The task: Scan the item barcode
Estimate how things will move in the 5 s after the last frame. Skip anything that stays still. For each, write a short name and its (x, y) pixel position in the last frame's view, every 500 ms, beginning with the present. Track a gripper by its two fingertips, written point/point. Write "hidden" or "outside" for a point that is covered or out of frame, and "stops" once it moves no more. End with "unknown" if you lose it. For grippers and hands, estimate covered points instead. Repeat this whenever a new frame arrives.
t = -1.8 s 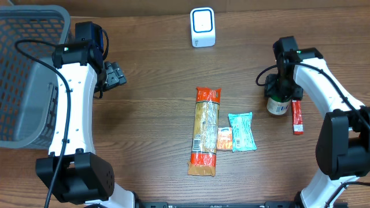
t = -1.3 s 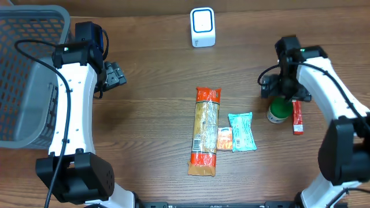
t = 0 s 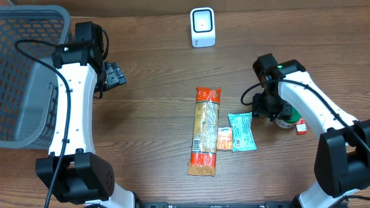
green-lidded white jar: (288, 116) (292, 117) (296, 118) stops
teal packet: (242, 132) (242, 132) (242, 132) (242, 132) (242, 132) (244, 132) (245, 132) (246, 133) (248, 132) stops
robot's right gripper: (259, 117)/(279, 118) (254, 113)/(276, 114) (262, 117)/(284, 118) (252, 119)/(272, 121) (248, 118)/(257, 118) (254, 123)/(257, 123) (256, 116)/(261, 117) (245, 114)/(258, 115) (256, 120)/(266, 122) (255, 109)/(271, 111) (249, 113)/(268, 110)

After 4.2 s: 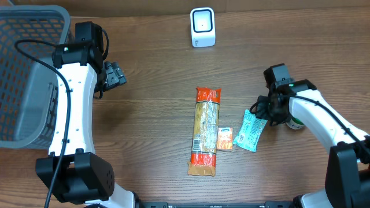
teal packet: (250, 131) (250, 131) (250, 131) (250, 131) (250, 131) (250, 131) (250, 130) (250, 125) (247, 110) (242, 66) hidden
robot's right gripper: (258, 115)/(269, 117) (250, 110)/(268, 110) (250, 118)/(269, 115) (252, 118)/(272, 114) (250, 122)/(269, 117) (252, 123)/(269, 119) (251, 123)/(267, 119) (259, 122)/(259, 122) (256, 97)/(256, 97) (255, 54)/(255, 54) (243, 10)/(243, 9)

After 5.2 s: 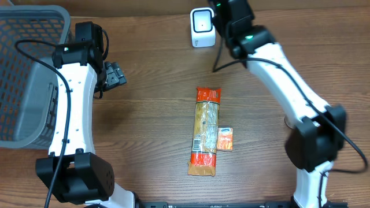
teal packet: hidden hidden (208, 7) (208, 9) (208, 10) (208, 11) (210, 10) (212, 9) (226, 30) (257, 86) (273, 102)
robot's right gripper: (229, 6)/(229, 6) outside (205, 1)/(205, 1) (204, 3)/(204, 2) (204, 5)/(204, 5) (204, 8)/(204, 8) (198, 19)/(198, 19) (205, 10)/(205, 10) outside (256, 75)/(257, 74) (265, 87)/(288, 77)

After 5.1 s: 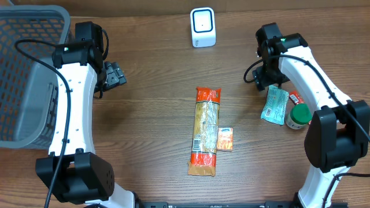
green-lidded white jar: (299, 117) (298, 117) (308, 117) (308, 117) (308, 117) hidden hidden (309, 117) (309, 117) (309, 117) hidden
teal packet: (275, 105) (275, 106) (285, 107) stops
small orange pack: (225, 139) (225, 139) (225, 139) (225, 139) (225, 139) (225, 139) (225, 139) (225, 139) (225, 140) (227, 140) (242, 132)
robot's right gripper: (262, 86)/(285, 78) (255, 107)/(258, 107) (265, 113)/(275, 114) (243, 108)/(265, 114) (247, 116)/(251, 116) (244, 119)/(249, 120) (237, 131)/(243, 132) (232, 137)/(235, 137) (230, 139)/(235, 140) (233, 140)/(233, 140) (250, 132)/(250, 132)

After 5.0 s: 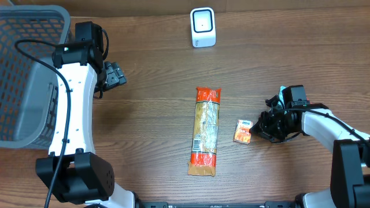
small orange pack: (243, 132) (249, 135) (249, 135) (249, 135) (249, 135) (249, 135) (249, 135) (249, 135) (249, 135) (238, 139) (235, 140)
robot's right gripper: (250, 132)/(250, 132) (257, 137)/(258, 137) (256, 136)/(258, 137) (261, 128)/(263, 129) (248, 101)/(271, 108) (227, 115)/(251, 117) (240, 130)/(265, 129) (259, 127)/(259, 127) (246, 133)/(246, 133) (233, 135)/(234, 135) (238, 136)/(244, 136)

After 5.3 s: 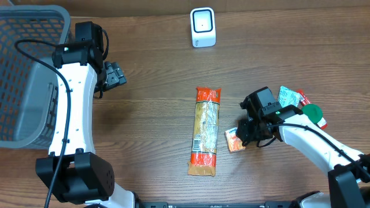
small orange pack: (235, 140) (235, 142) (235, 108) (231, 53) hidden (191, 3) (208, 14) (218, 18) (235, 50) (252, 83) (262, 102)
robot's right gripper: (237, 135)/(244, 135) (240, 139)/(241, 139) (241, 111)/(241, 111) (239, 50)/(239, 50) (228, 6)/(228, 6) (195, 8)/(195, 8) (206, 16)/(206, 16) (217, 19)/(217, 19) (271, 59)/(271, 59) (275, 97)/(287, 98) (247, 88)/(272, 88)

